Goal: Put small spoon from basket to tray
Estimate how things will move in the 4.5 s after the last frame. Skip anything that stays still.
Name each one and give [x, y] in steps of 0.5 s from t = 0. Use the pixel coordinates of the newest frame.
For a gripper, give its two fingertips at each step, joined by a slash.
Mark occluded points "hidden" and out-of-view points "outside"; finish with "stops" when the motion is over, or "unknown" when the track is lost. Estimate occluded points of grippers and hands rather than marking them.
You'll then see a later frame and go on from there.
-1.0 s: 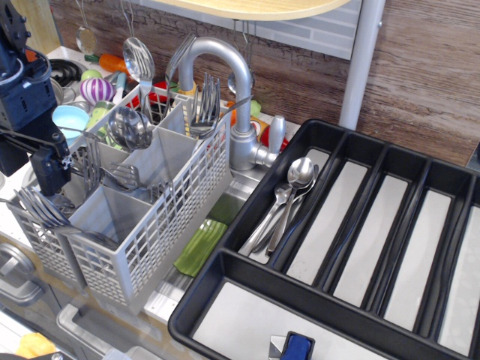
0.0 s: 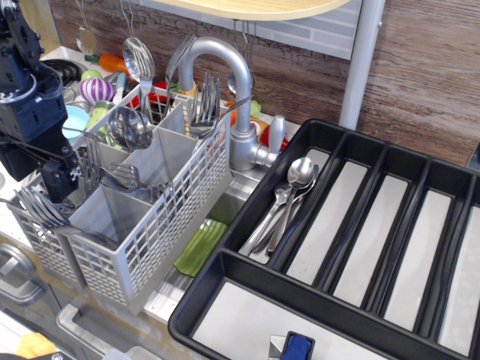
small metal spoon: [69, 223] hidden hidden hidden [4, 142] [90, 118] [173, 96] [214, 125] [258, 150] [269, 180]
metal fork: [64, 223] [64, 223] [64, 223] [64, 223] [64, 223] [89, 241] [103, 251] stops
black robot gripper: [19, 181]/[59, 201] [36, 197]/[65, 214] [54, 208]/[61, 212] [32, 159]/[40, 163] [11, 111]/[19, 113] [92, 70]/[103, 71] [172, 48]/[183, 48] [213, 78]/[224, 78] [252, 110]/[263, 110] [262, 143]/[273, 142]

